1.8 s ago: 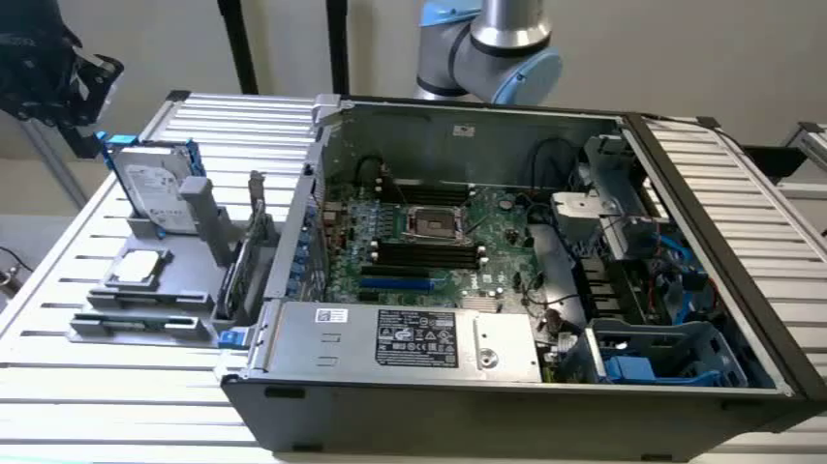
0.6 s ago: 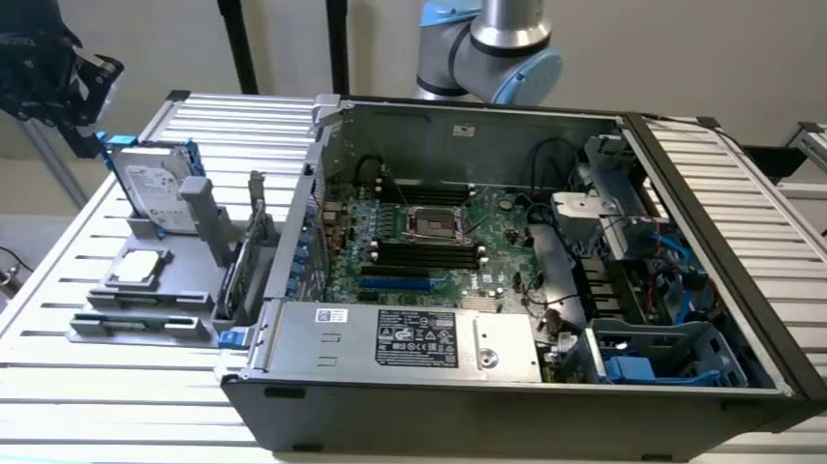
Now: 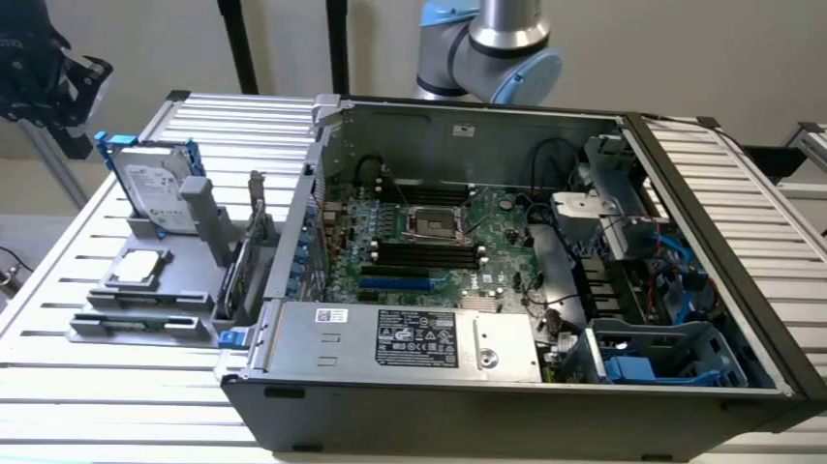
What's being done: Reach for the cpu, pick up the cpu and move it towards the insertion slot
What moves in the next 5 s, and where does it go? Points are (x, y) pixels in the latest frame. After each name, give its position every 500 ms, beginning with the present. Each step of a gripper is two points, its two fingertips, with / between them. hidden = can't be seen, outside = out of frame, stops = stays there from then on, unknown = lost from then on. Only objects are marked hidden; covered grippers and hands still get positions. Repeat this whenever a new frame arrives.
gripper: (81, 155)/(81, 155) (66, 157)/(65, 157) (66, 157)/(66, 157) (70, 155)/(69, 155) (73, 153)/(73, 153) (74, 152)/(74, 152) (78, 152)/(70, 152) (88, 152)/(59, 151) (100, 154)/(49, 153) (108, 160)/(48, 158) (111, 167)/(53, 165)

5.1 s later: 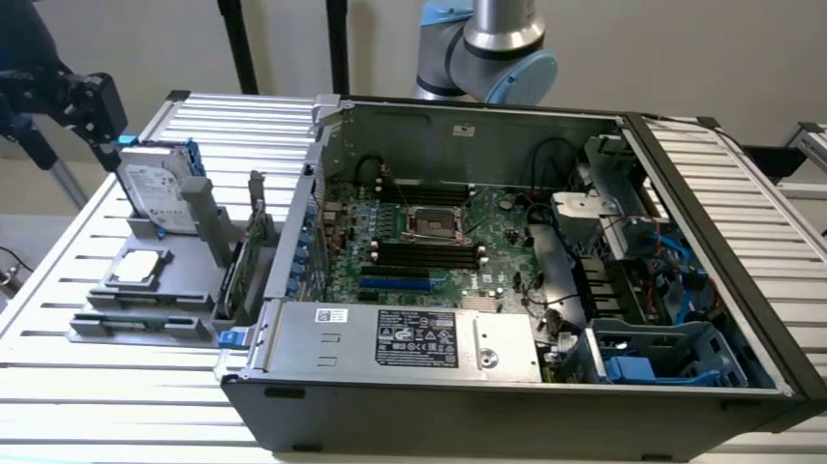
gripper: (112, 168)/(54, 166) (116, 175)/(59, 173) (119, 182)/(63, 180) (122, 188)/(67, 186) (124, 195)/(70, 193) (125, 201)/(72, 199) (127, 207)/(74, 205) (130, 212)/(78, 211) (133, 218)/(82, 216) (137, 223)/(86, 222) (143, 229)/(93, 227)

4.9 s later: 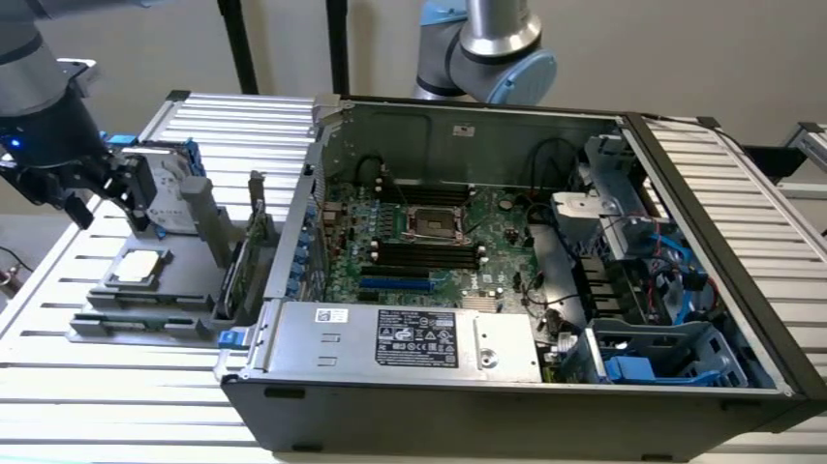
gripper: (142, 228)/(91, 226) (145, 234)/(95, 232) (147, 241)/(98, 239) (149, 247)/(101, 244) (152, 252)/(104, 249) (154, 256)/(108, 254) (157, 261)/(111, 258) stops

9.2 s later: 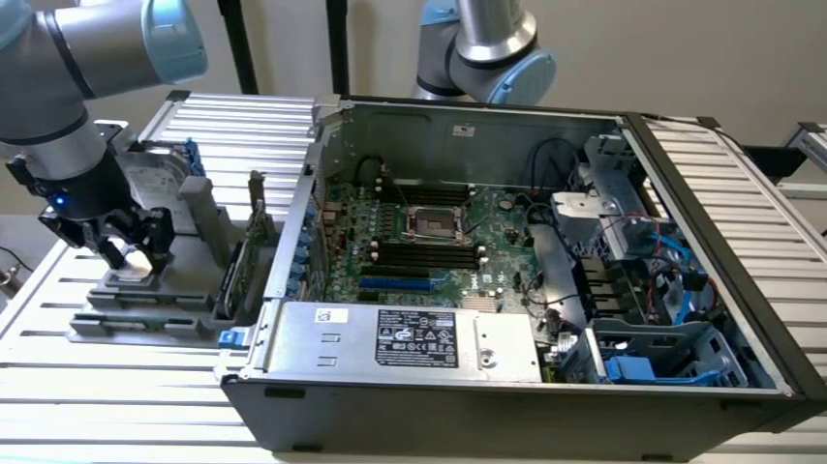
silver square CPU: (136, 267) (134, 265) (133, 262) (132, 260) (131, 258) (124, 249) (118, 234) (113, 221) (114, 208) (121, 193) (134, 179)
gripper: (160, 267)/(118, 265) (159, 267)/(120, 266) (156, 268)/(123, 266) (155, 266)/(122, 264) (150, 258)/(116, 257) (145, 247)/(109, 245) (140, 235)/(103, 233) (137, 222)/(99, 220) (139, 209)/(100, 207) (149, 195)/(109, 192) (162, 179)/(120, 177)

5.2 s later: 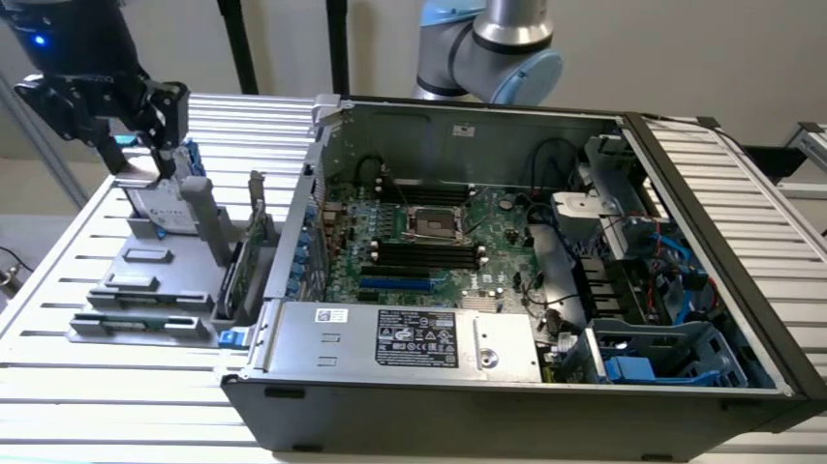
silver square CPU: (140, 173) (161, 168) (182, 163) (204, 158) (226, 155) (249, 154) (272, 154) (295, 153) (313, 152) (339, 152) (363, 152)
gripper: (167, 173)/(125, 171) (185, 165)/(142, 163) (205, 161)/(162, 159) (226, 158)/(182, 156) (248, 156)/(204, 154) (270, 155)/(226, 152) (293, 155)/(248, 153) (315, 156)/(271, 153) (338, 155)/(294, 153) (361, 155)/(316, 152) (383, 155)/(339, 152)

